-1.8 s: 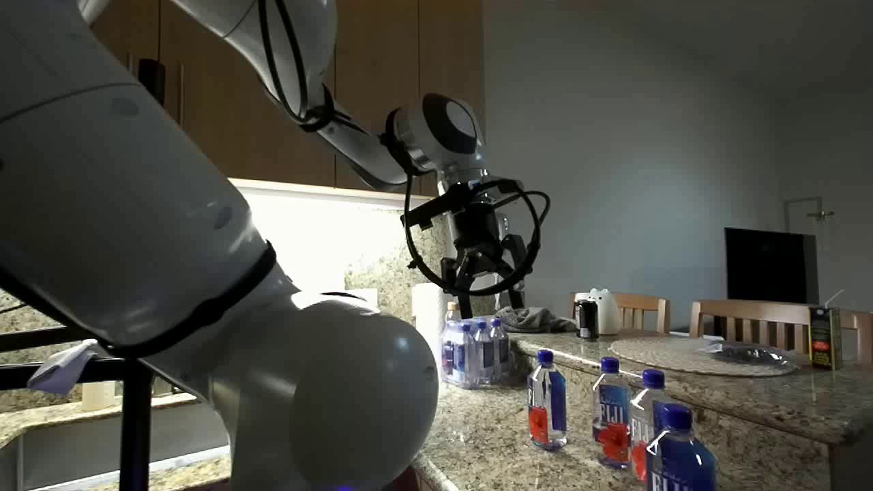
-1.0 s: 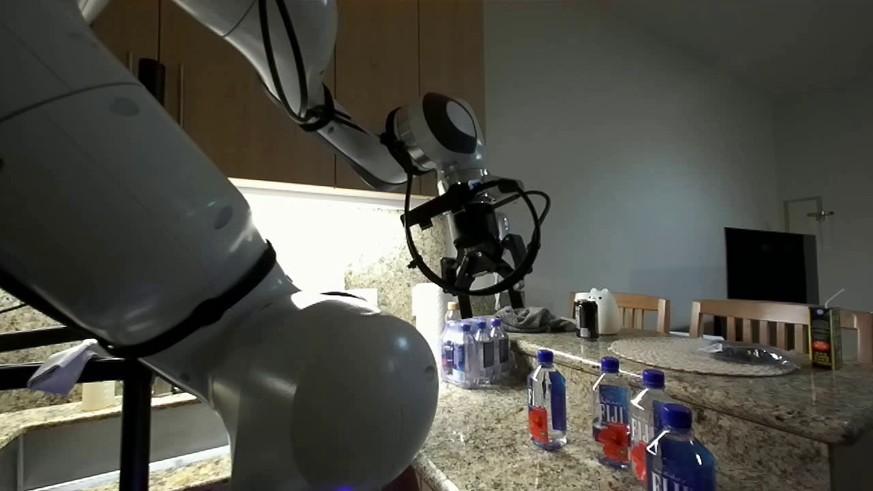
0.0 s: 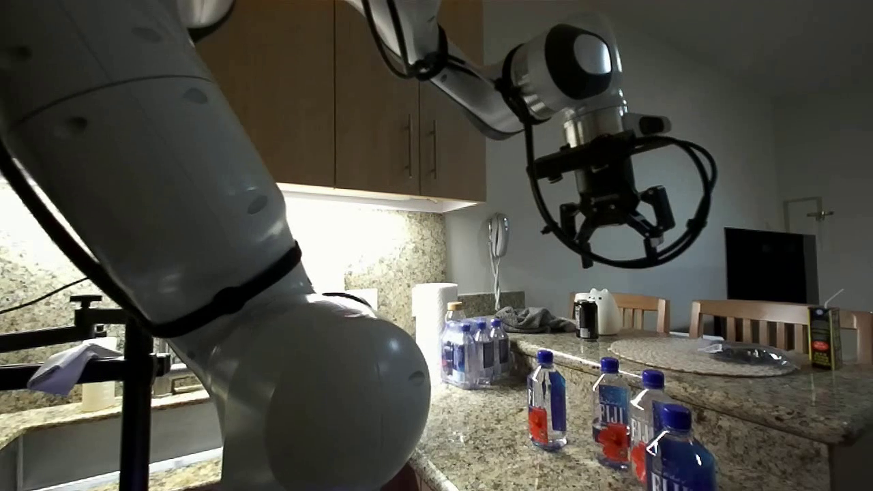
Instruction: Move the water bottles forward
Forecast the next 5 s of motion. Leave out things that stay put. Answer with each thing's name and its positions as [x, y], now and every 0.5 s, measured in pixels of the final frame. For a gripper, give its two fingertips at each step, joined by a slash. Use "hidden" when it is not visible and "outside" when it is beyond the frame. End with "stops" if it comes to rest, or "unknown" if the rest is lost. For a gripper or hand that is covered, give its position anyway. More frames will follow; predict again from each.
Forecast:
Fiji water bottle with blue cap: [655, 435] [655, 435] [655, 435] [655, 435] [655, 435] [655, 435] [655, 435] [655, 435] [658, 435] [659, 430] [649, 412]
gripper: [652, 265]/[593, 268] [679, 276]/[616, 278] [679, 276]/[617, 278] [676, 288]/[614, 289] [673, 345]/[618, 337] [687, 367]/[637, 356] [687, 383]/[638, 370] [675, 394]/[643, 385] [667, 395]/[648, 389] [664, 391]/[646, 386] [652, 367]/[634, 363]

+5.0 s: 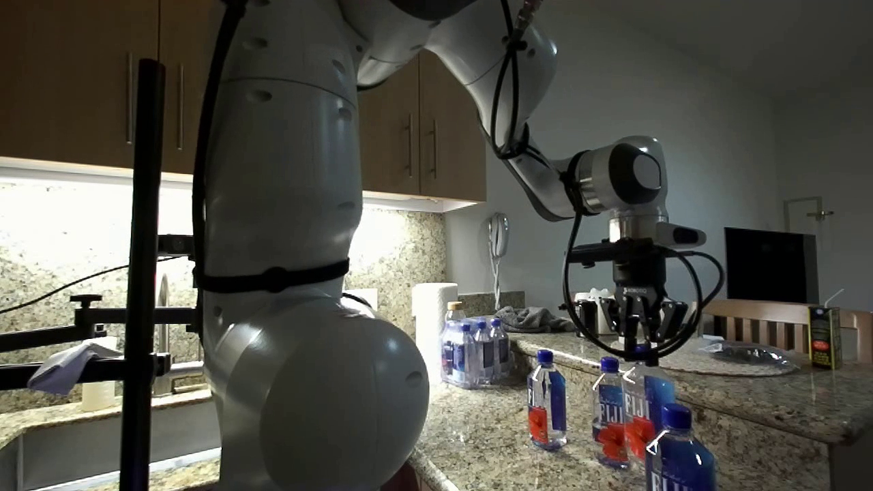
Fiji water bottle with blue cap: [649, 412] [620, 421] [608, 441] [609, 449] [622, 456] [621, 462] stops
gripper: [652, 367]/[634, 363] [623, 370]/[605, 366] [610, 390]/[592, 385] [614, 403]/[593, 398] [628, 410]/[606, 404] [628, 421]/[605, 415] [630, 420]/[607, 414] [632, 419]/[609, 413] [646, 419]/[597, 407] [653, 389]/[593, 379] [656, 353]/[601, 348]

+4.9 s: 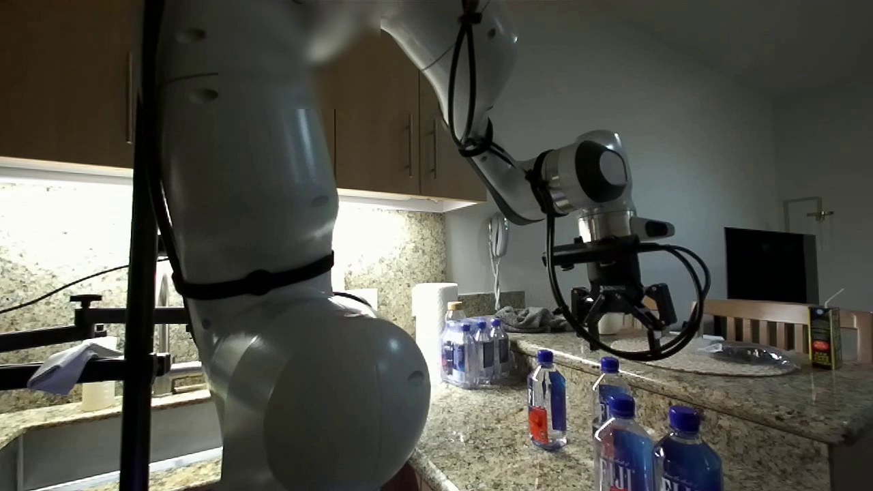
Fiji water bottle with blue cap: [611, 416] [609, 415] [607, 415] [607, 415] [607, 415] [607, 415] [607, 415] [603, 413] [603, 410] [602, 404] [590, 395]
gripper: [655, 356]/[599, 351] [661, 359]/[607, 355] [636, 364]/[589, 359] [641, 363]/[593, 357] [636, 362]/[589, 355] [634, 375]/[590, 367] [625, 378]/[593, 372] [612, 375]/[596, 372] [612, 375]/[597, 372] [616, 367]/[601, 363] [605, 355]/[589, 351]

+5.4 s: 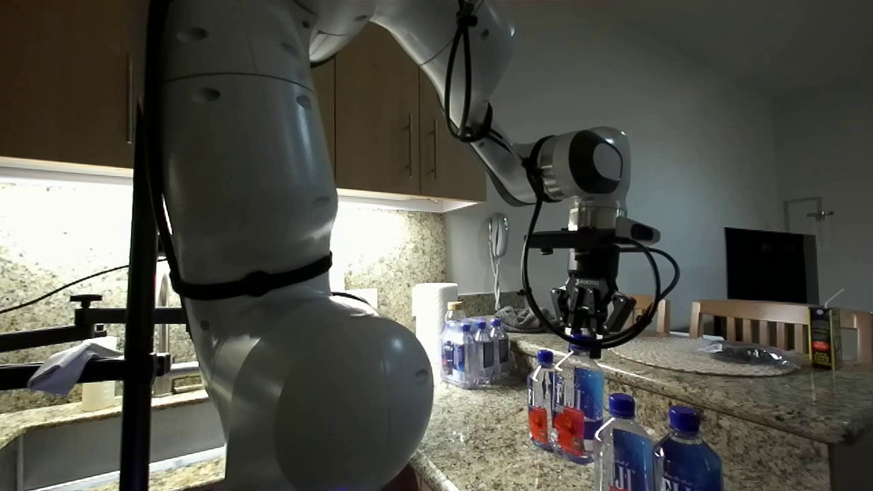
Fiji water bottle with blue cap: [578, 402] [578, 406] [573, 423] [571, 433] [571, 440] [571, 448] stops
gripper: [595, 358]/[577, 354] [594, 361]/[577, 357] [588, 377]/[570, 372] [586, 387]/[568, 383] [580, 393]/[561, 388] [584, 403]/[565, 398] [583, 407]/[564, 401] [583, 407]/[564, 402] [584, 406]/[566, 401] [587, 407]/[567, 401] [601, 402]/[557, 391]

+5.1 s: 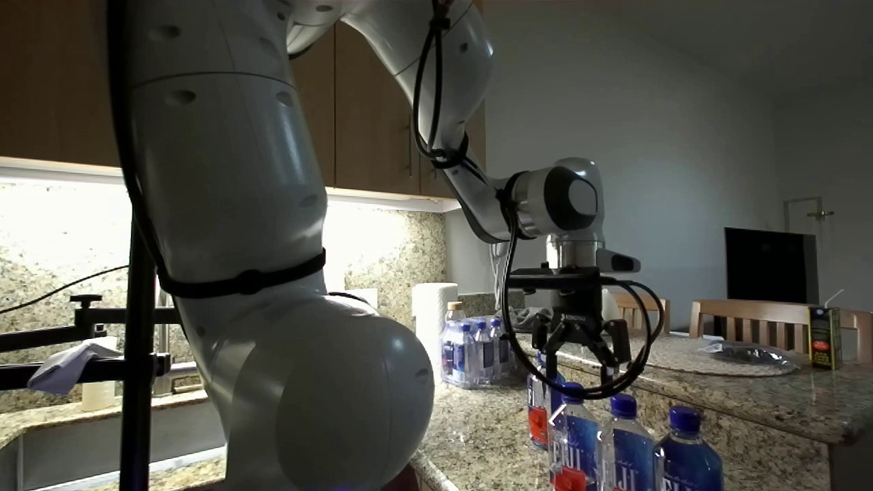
gripper: [605, 393]/[555, 382] [593, 348]/[547, 340] [562, 347]/[528, 340] [566, 368]/[536, 360] [557, 378]/[534, 371] [552, 375]/[535, 371] [554, 375]/[537, 371] [561, 358]/[533, 352] [554, 354]/[529, 350] [542, 357]/[530, 355] [550, 356]/[522, 353]

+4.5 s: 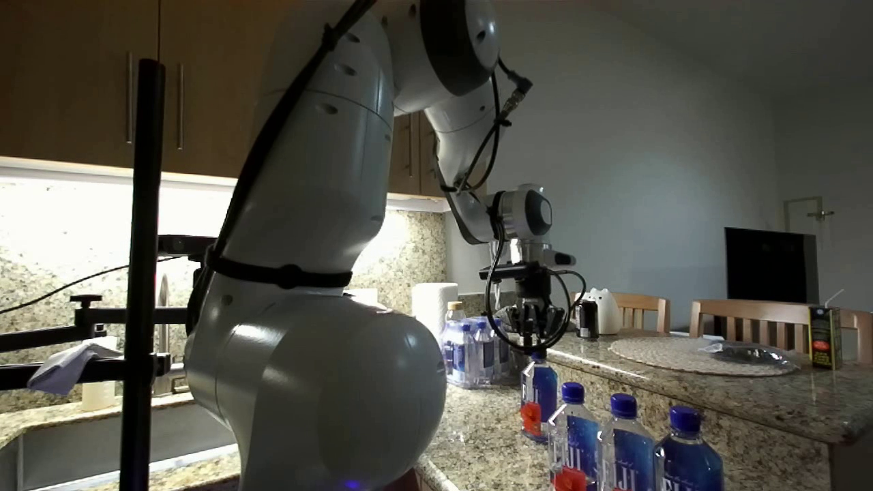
Fiji water bottle with blue cap: [539, 397] [538, 397] [537, 397] [539, 397] [540, 397] [539, 397] [538, 397] [538, 397] [536, 395] [531, 387] [526, 379]

